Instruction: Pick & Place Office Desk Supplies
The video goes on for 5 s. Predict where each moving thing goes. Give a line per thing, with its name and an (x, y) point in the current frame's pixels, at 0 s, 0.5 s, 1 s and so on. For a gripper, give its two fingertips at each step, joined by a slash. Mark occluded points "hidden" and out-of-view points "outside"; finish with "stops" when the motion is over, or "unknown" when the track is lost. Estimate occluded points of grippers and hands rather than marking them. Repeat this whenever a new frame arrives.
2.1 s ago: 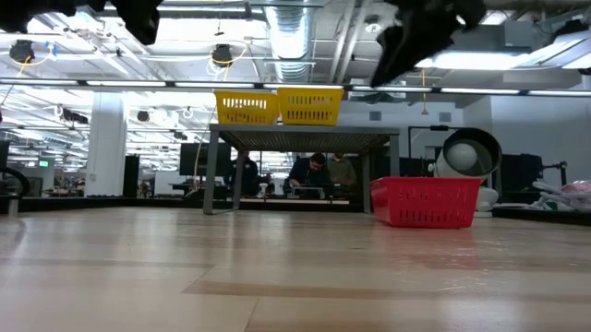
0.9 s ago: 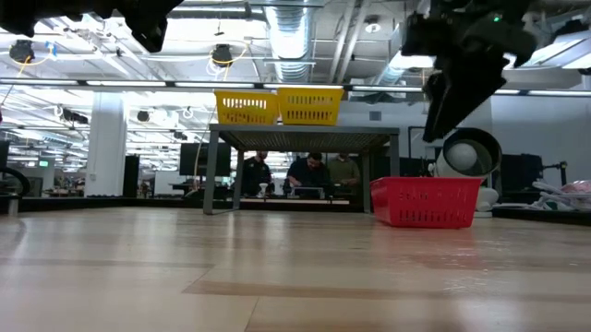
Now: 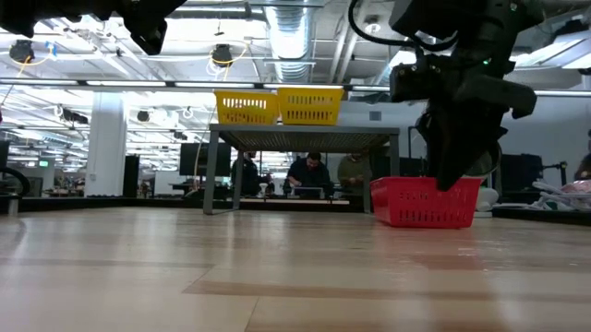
red plastic basket: (426, 201) (428, 201) (430, 201) (432, 183) (435, 141) (433, 101) (423, 76) (396, 89) (383, 98) (377, 101) (376, 108)
robot's right gripper: (440, 191)/(429, 189) (436, 191)/(435, 191) (437, 192)/(436, 191) (440, 165)/(440, 165) (442, 112)/(442, 112) (446, 60)/(446, 60) (432, 50)/(432, 50) (403, 67)/(403, 67) (389, 78)/(389, 78) (381, 84)/(381, 84) (378, 97)/(378, 97)

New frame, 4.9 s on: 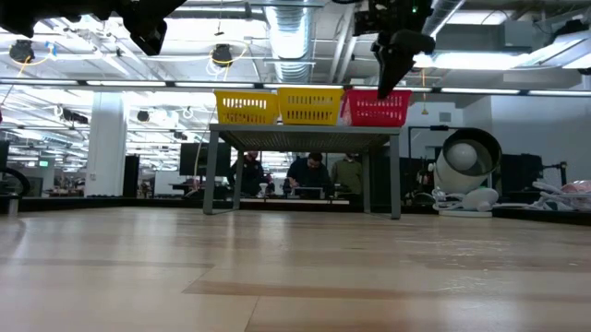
robot's left gripper: outside outside outside outside outside outside outside outside outside (142, 6)/(142, 6) (140, 32)/(140, 32)
robot's right gripper: (381, 97)/(381, 97) (375, 96)/(375, 96) (373, 95)/(370, 95) (373, 95)/(368, 95) (370, 82)/(367, 81) outside/(379, 0) outside outside outside outside outside

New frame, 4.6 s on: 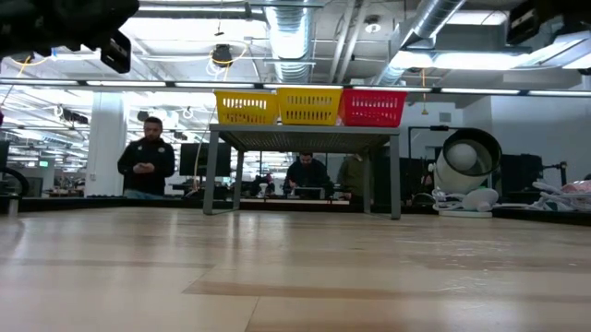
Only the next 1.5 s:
robot's left gripper: (139, 4)/(139, 3) (140, 36)/(140, 35) (134, 34)/(134, 34) (136, 40)/(135, 40)
robot's right gripper: outside outside (530, 29)/(530, 29) (510, 54)/(510, 54)

